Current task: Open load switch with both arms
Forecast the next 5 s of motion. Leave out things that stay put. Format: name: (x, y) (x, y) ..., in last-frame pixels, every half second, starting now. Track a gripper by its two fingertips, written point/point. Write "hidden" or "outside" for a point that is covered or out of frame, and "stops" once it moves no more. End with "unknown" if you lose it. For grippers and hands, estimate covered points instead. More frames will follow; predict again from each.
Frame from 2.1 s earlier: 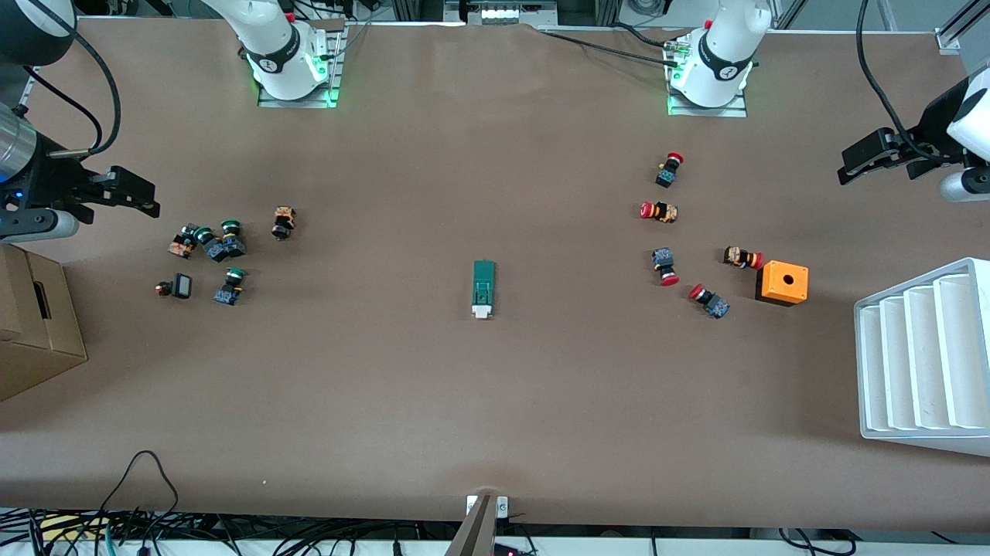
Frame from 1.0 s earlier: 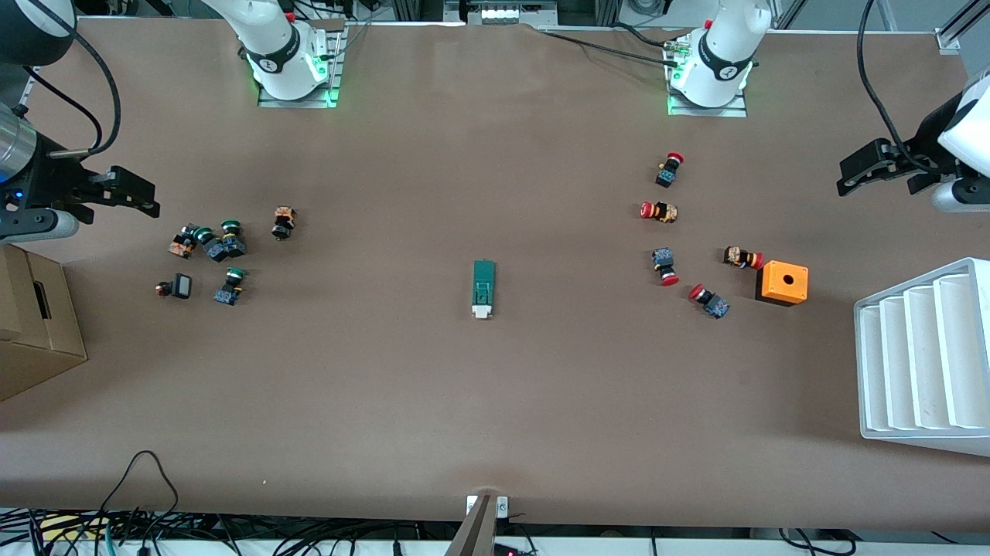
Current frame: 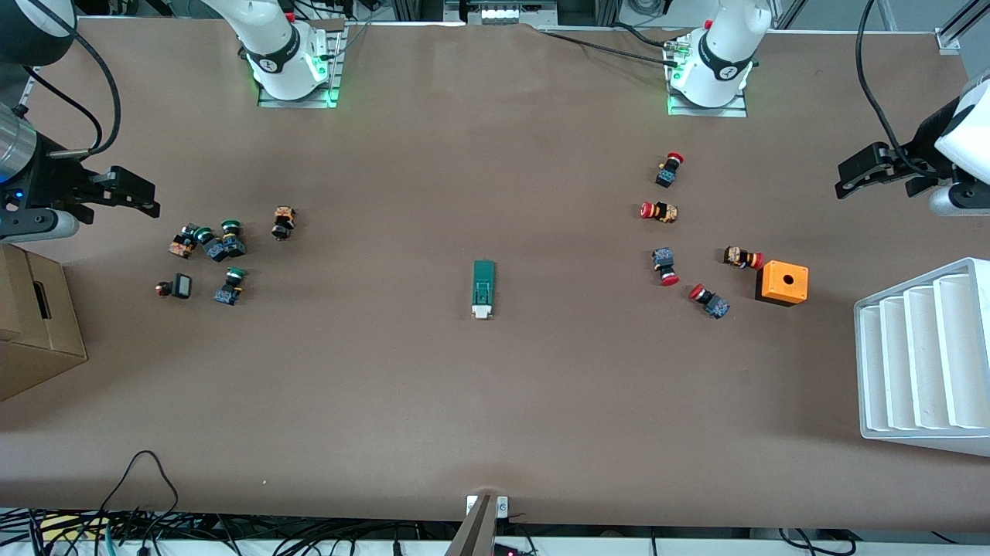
robot's right gripper: (95, 218)/(155, 212) (95, 218)/(155, 212) (95, 218)/(155, 212) (83, 228)/(144, 223) (105, 258)/(163, 263) (137, 282)/(186, 299) (193, 292)/(229, 318) (220, 293)/(261, 313) (241, 294)/(284, 310) (277, 315)/(319, 329) (322, 325)/(356, 350)

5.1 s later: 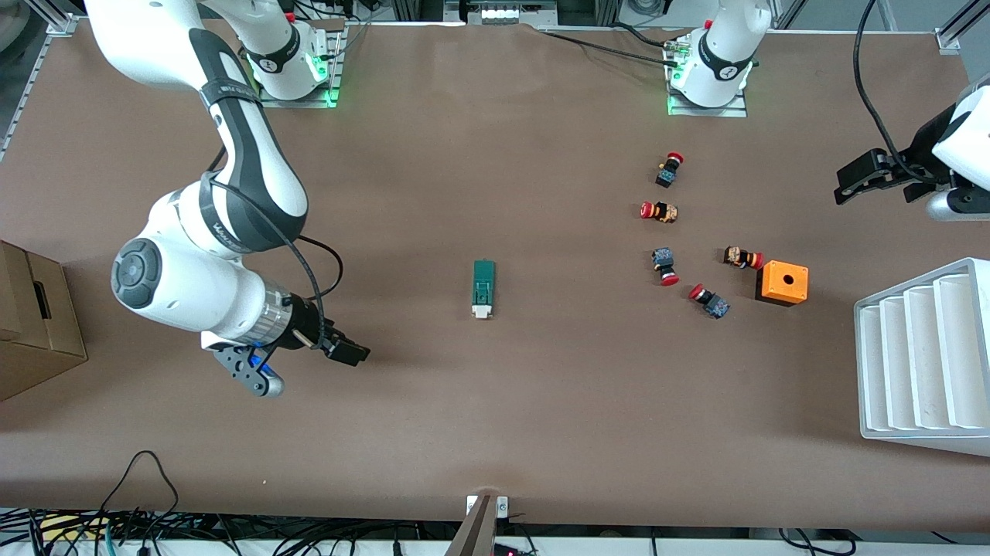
robot's left gripper: (839, 198)/(904, 196) (839, 198)/(904, 197) (838, 198)/(903, 197) (750, 197)/(813, 198) (623, 211)/(681, 207) (529, 224)/(584, 216) (475, 231)/(524, 222) (450, 240)/(495, 235) (451, 250)/(493, 251) (461, 257)/(501, 260) (464, 264)/(503, 267)
robot's right gripper: (331, 328)/(364, 354) (335, 329)/(367, 357) (322, 324)/(354, 353) (322, 324)/(355, 352) (316, 326)/(348, 353) (319, 323)/(352, 350) (326, 319)/(359, 346) (332, 318)/(365, 344) (352, 325)/(384, 351) (385, 326)/(412, 357) (429, 307)/(448, 343)

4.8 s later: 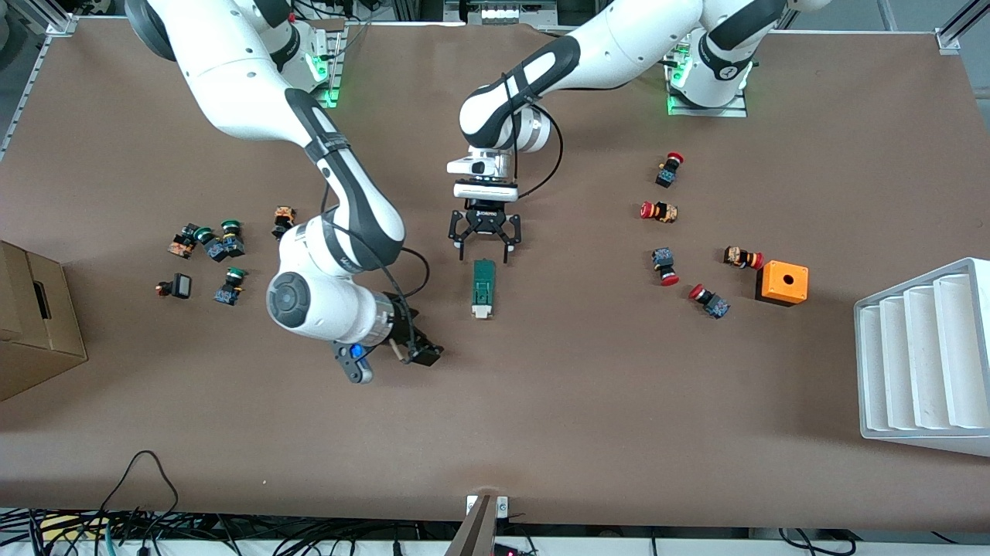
robot's right gripper: (414, 317)/(437, 350) (443, 296)/(459, 335) (475, 284)/(488, 323) (473, 290)/(483, 322) (474, 293)/(483, 324) (477, 292)/(484, 321) (478, 294)/(484, 319) (481, 301)/(484, 317) (481, 301)/(484, 317) (482, 293)/(486, 310) (481, 283)/(485, 299)

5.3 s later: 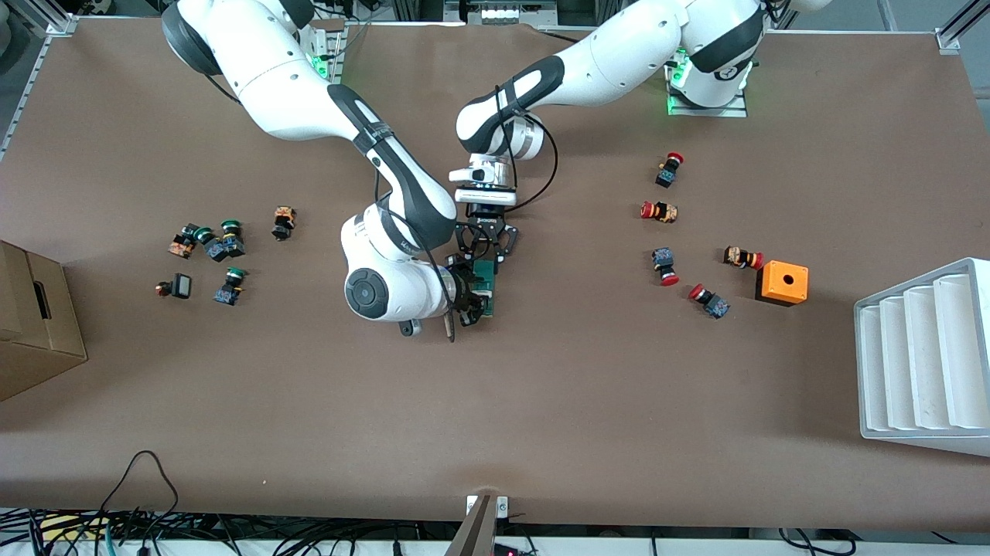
robot's left gripper: (473, 273)/(494, 274) (473, 273)/(494, 274) (473, 273)/(494, 274) (473, 273)/(494, 274) (473, 273)/(494, 274) (473, 273)/(494, 274) (473, 273)/(494, 274) (472, 272)/(494, 274) (453, 268)/(493, 272) (452, 261)/(493, 264) (453, 238)/(500, 235)
robot's right gripper: (479, 281)/(483, 297) (478, 277)/(482, 291) (476, 270)/(480, 283) (479, 264)/(483, 277) (479, 260)/(484, 272) (479, 260)/(483, 272) (477, 259)/(484, 279) (442, 264)/(458, 305) (338, 277)/(369, 308) (233, 259)/(275, 269) (167, 233)/(218, 230)

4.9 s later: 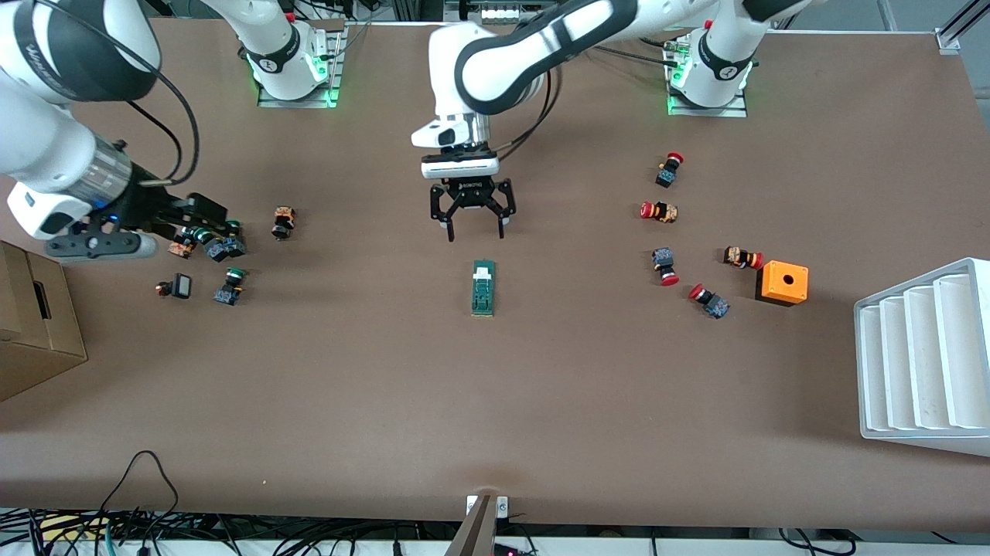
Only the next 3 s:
robot's left gripper: (454, 242)/(500, 240) (467, 240)/(521, 238) (560, 264)/(618, 260) (673, 258)/(734, 260) (758, 250)/(819, 253) (826, 212)/(891, 218) (855, 186)/(921, 191)
robot's right gripper: (177, 235)/(227, 233) (146, 231)/(200, 227) (128, 233)/(182, 228) (123, 235)/(178, 230) (121, 240)/(176, 234) stops

